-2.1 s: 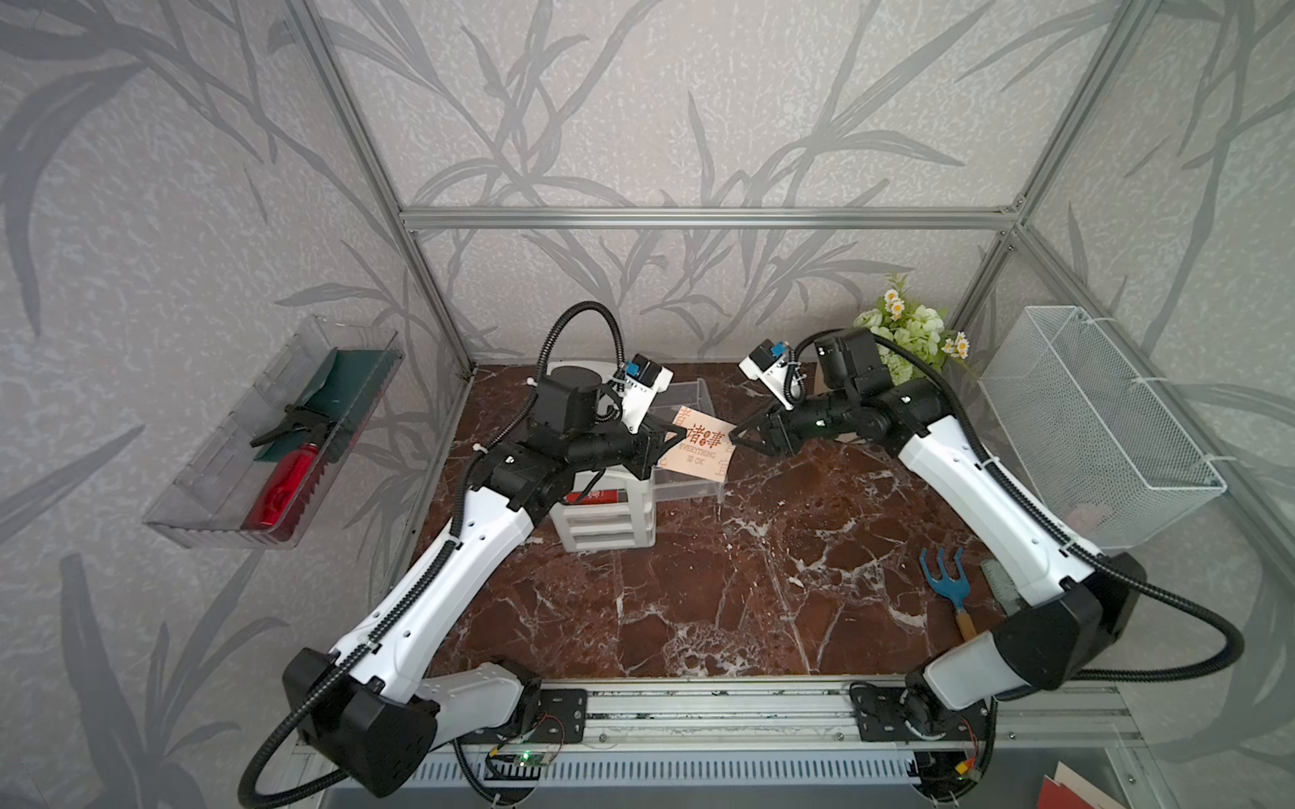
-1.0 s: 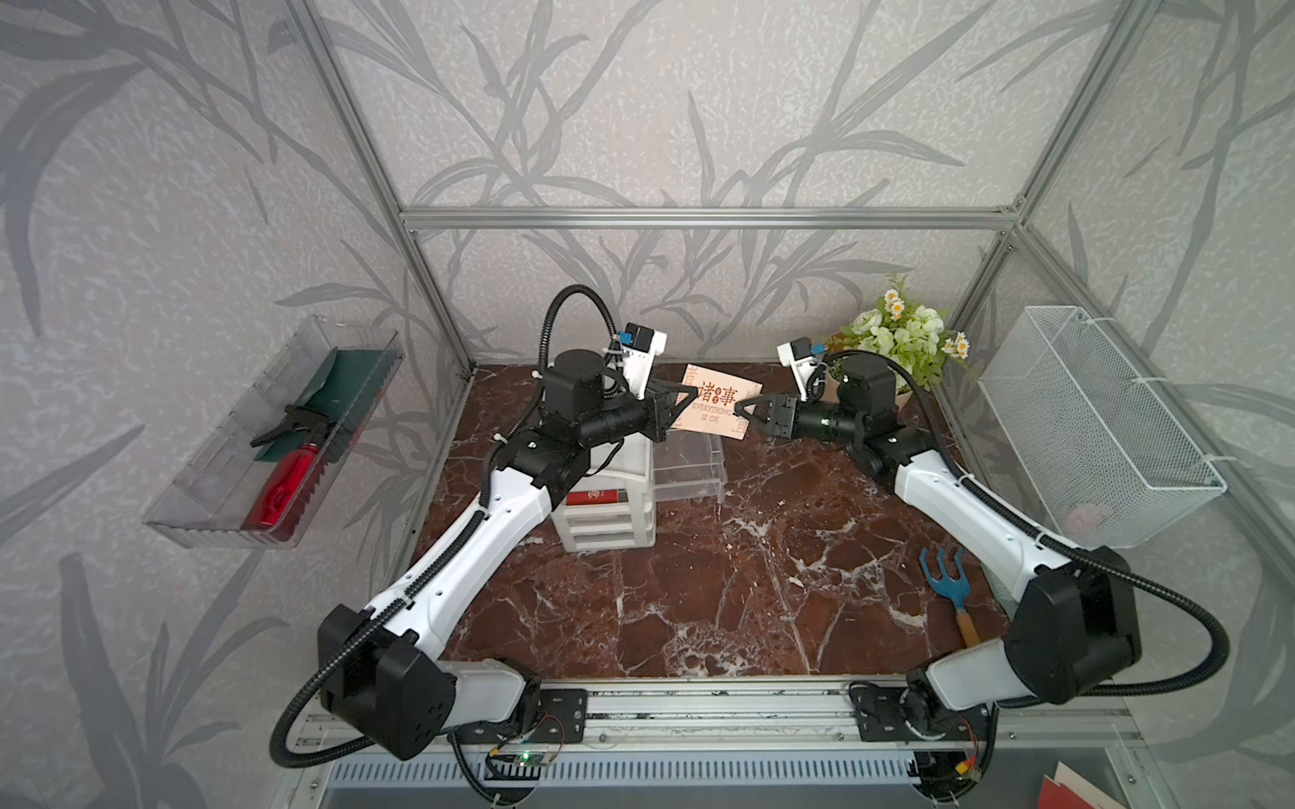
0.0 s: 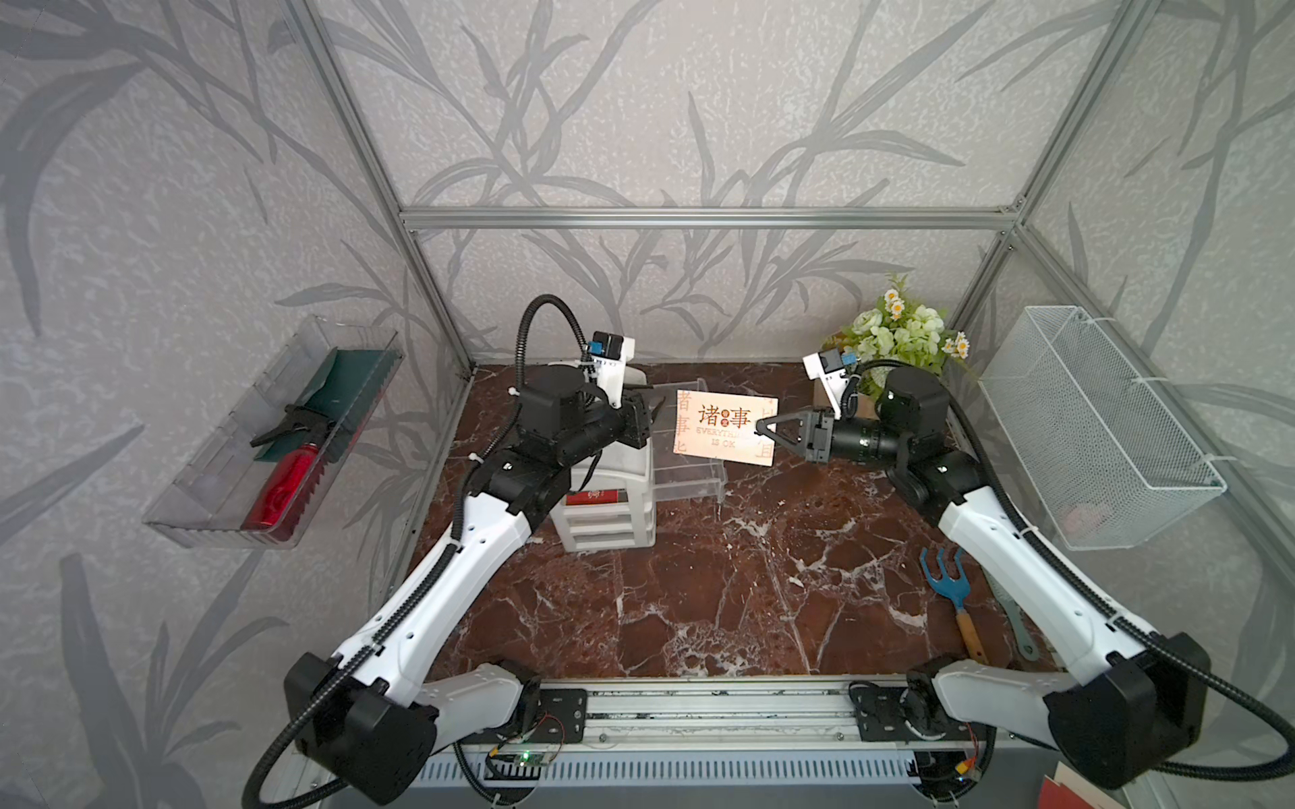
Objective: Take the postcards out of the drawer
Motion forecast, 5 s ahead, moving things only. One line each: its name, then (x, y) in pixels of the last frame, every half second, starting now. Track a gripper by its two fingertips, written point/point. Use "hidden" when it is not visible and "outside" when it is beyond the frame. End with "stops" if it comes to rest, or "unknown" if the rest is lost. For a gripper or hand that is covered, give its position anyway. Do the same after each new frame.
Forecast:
peach postcard with red characters: (724, 427) (723, 511) (696, 589) (662, 617) (643, 623) stops
left gripper: (666, 396)/(654, 421) (633, 401)/(625, 425) (613, 417)/(605, 442) (609, 429)/(603, 449) (609, 429)/(603, 447) (605, 425)/(599, 445) (605, 421)/(599, 441) (601, 419)/(595, 439) (573, 402)/(571, 429) stops
right gripper: (755, 423)/(755, 429) (751, 503)/(752, 509) (717, 578)/(719, 584) (684, 605)/(686, 611) (666, 609)/(668, 615) (664, 609)/(666, 615) (668, 613)/(670, 619) (676, 611)/(678, 621) (714, 560)/(716, 570) (731, 511)/(732, 520) (747, 461)/(749, 469)

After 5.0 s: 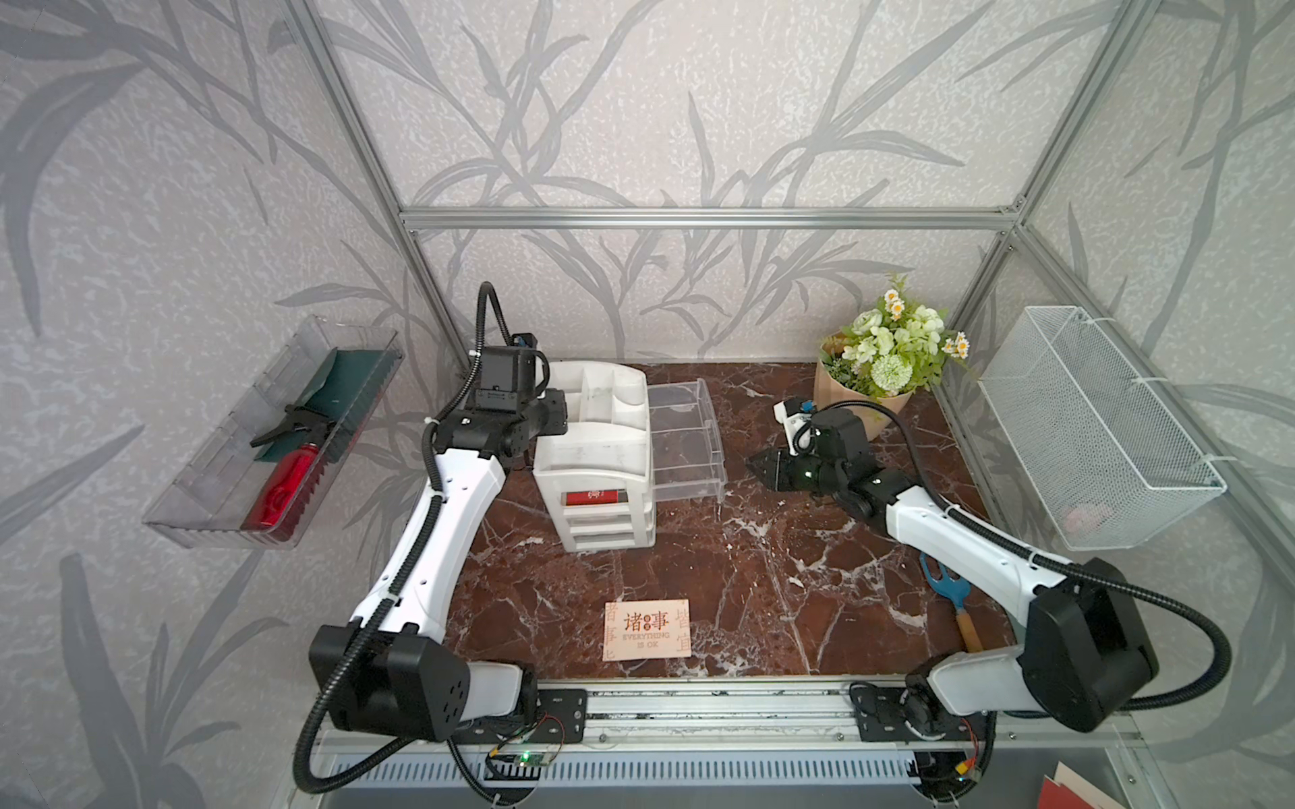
clear plastic drawer: (682, 439) (681, 439) (674, 439) (660, 439) (644, 441) (626, 442) (607, 443) stops
right gripper: (747, 461)/(749, 469) (730, 442)/(732, 449) (715, 431)/(717, 437) (701, 431)/(703, 437) (687, 435)/(688, 441) (668, 440)/(669, 446) (650, 445)/(650, 451) (650, 447)/(652, 453) (664, 457)/(666, 463) stops

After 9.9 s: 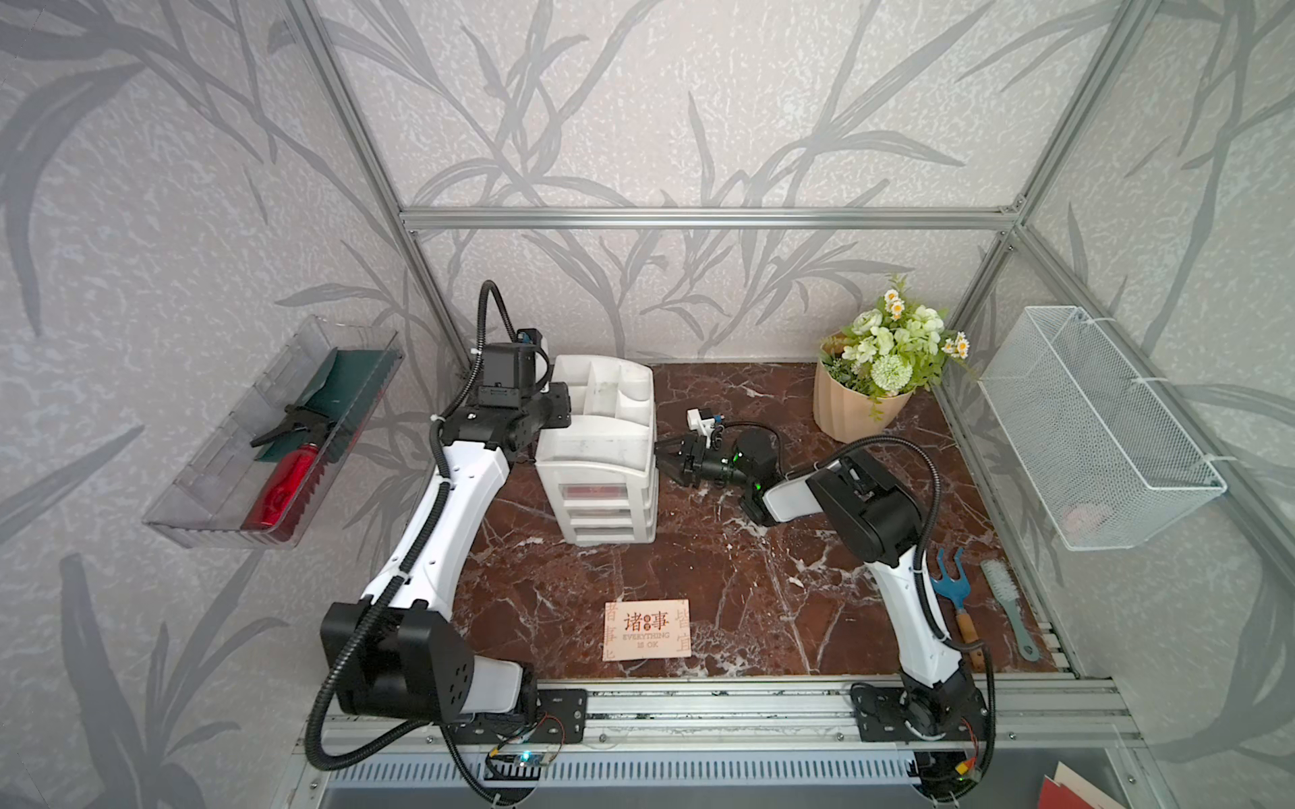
clear plastic drawer: (611, 465) (613, 463) (615, 463) (619, 462) (625, 460) (633, 459) (643, 459) (657, 459) (671, 457) stops
red postcard with gold characters: (597, 473) (599, 472) (601, 471) (605, 470) (611, 469) (619, 469) (629, 469) (643, 469) (657, 467) stops
right gripper: (656, 449)/(656, 455) (657, 447)/(657, 453) (659, 447)/(659, 453) (662, 446)/(662, 452) (667, 444)/(667, 450) (673, 443)/(673, 449) (685, 443)/(685, 449) (699, 443)/(699, 449) (713, 439)/(713, 447) (728, 437)/(728, 446) (732, 439)/(732, 449)

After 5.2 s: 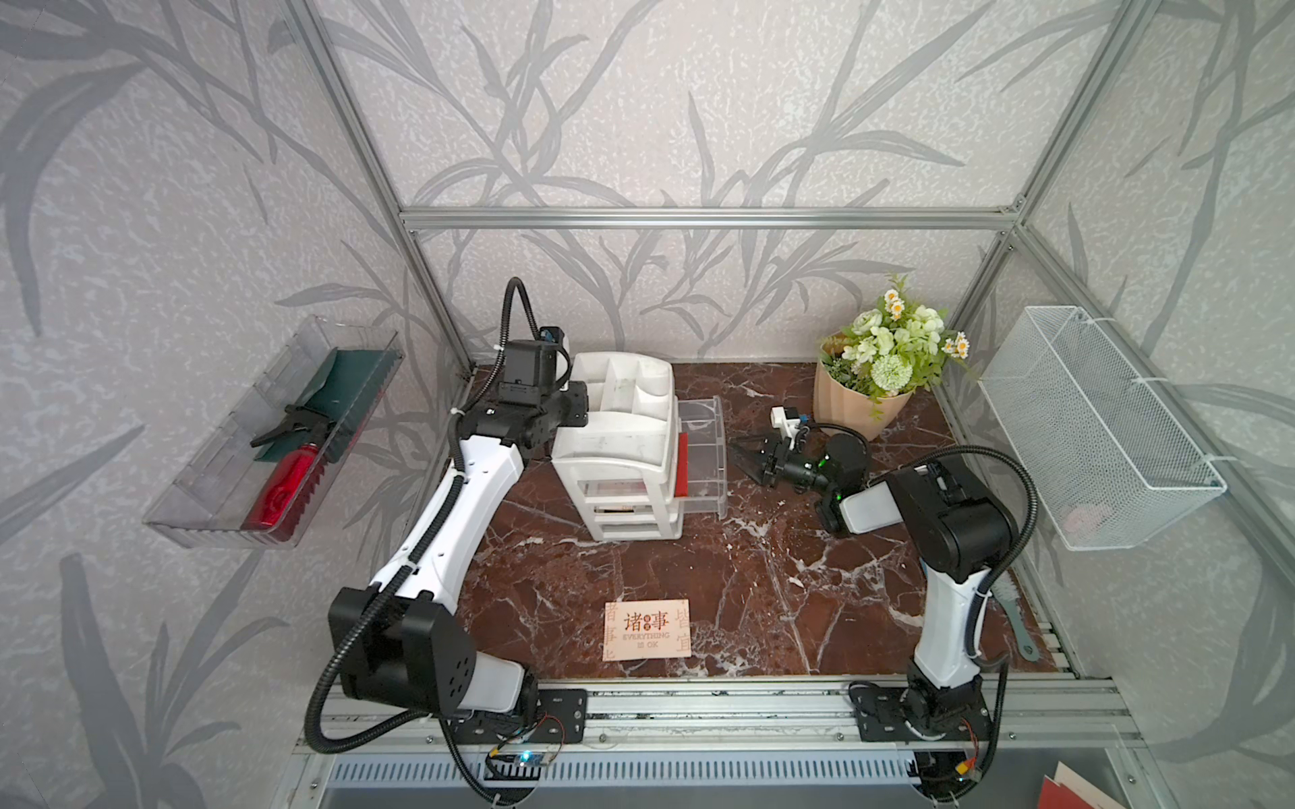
red postcard with gold characters: (666, 465) (658, 469) (651, 473) stops
right gripper: (731, 441)/(731, 451) (719, 446)/(719, 454) (708, 450)/(708, 458) (696, 455)/(696, 461) (696, 455)/(696, 461) (696, 455)/(696, 461) (701, 451)/(701, 458) (705, 449)/(705, 457) (703, 453)/(703, 460) stops

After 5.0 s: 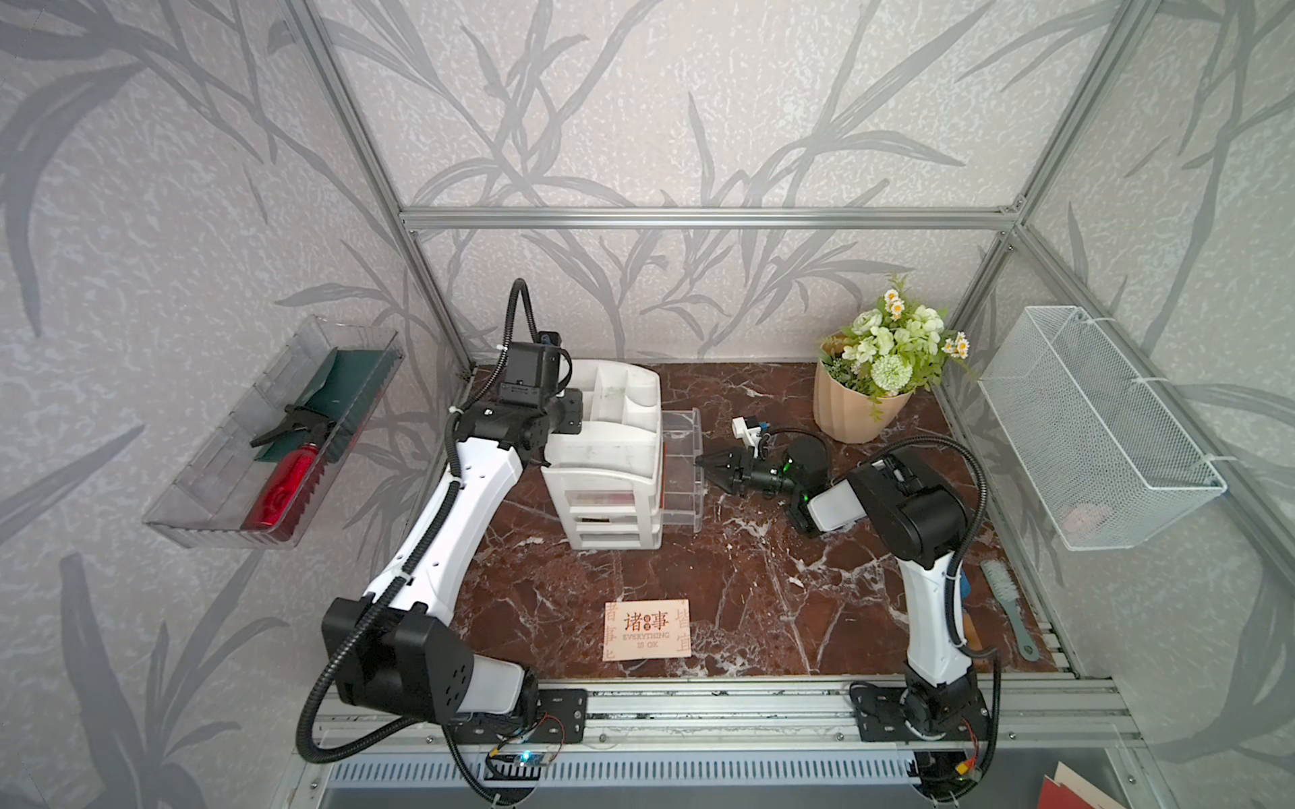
clear plastic drawer: (658, 469) (659, 469) (666, 470) (674, 471) (681, 471) (685, 469) stops
red postcard with gold characters: (641, 477) (643, 477) (650, 479) (658, 479) (667, 479) (671, 477) stops
right gripper: (694, 457)/(694, 463) (695, 457)/(695, 463) (702, 458)/(702, 464) (711, 460)/(711, 466) (719, 461)/(719, 467) (726, 457)/(726, 464) (731, 450)/(731, 460) (736, 443)/(736, 455) (739, 413)/(739, 425) (696, 445)/(698, 457) (684, 459)/(688, 475)

